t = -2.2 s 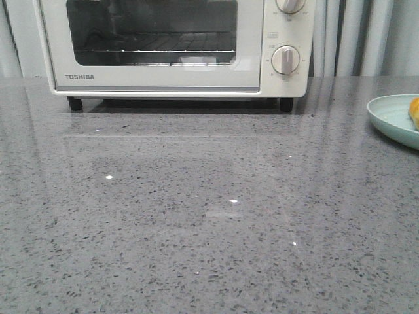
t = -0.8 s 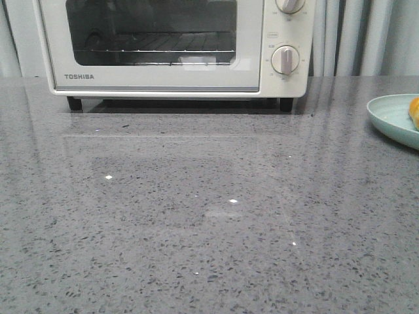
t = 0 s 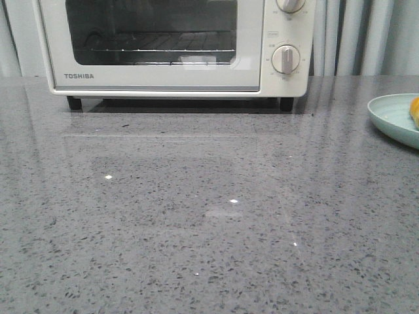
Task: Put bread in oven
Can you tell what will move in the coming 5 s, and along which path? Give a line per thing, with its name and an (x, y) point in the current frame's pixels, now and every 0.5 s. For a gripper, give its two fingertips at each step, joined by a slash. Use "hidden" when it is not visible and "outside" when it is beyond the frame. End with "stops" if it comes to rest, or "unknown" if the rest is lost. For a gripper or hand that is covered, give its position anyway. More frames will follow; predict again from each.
oven door with glass window: (154, 41) (154, 41) (154, 41) (154, 41) (154, 41) (153, 41) (152, 43) (144, 101) (143, 113) stops

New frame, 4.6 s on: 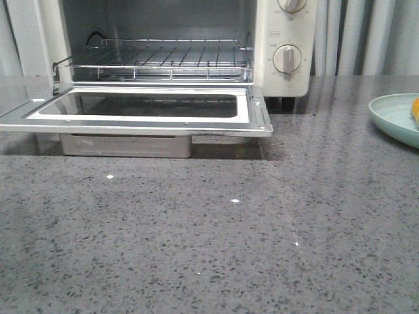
golden croissant: (416, 113) (416, 113) (416, 113) hidden hidden (379, 13) (272, 4) (165, 24) (161, 41) stops
right gripper: outside outside outside outside outside outside outside (162, 16)/(131, 10) (164, 31)/(126, 25) (156, 34)/(118, 26) (141, 31)/(107, 14)

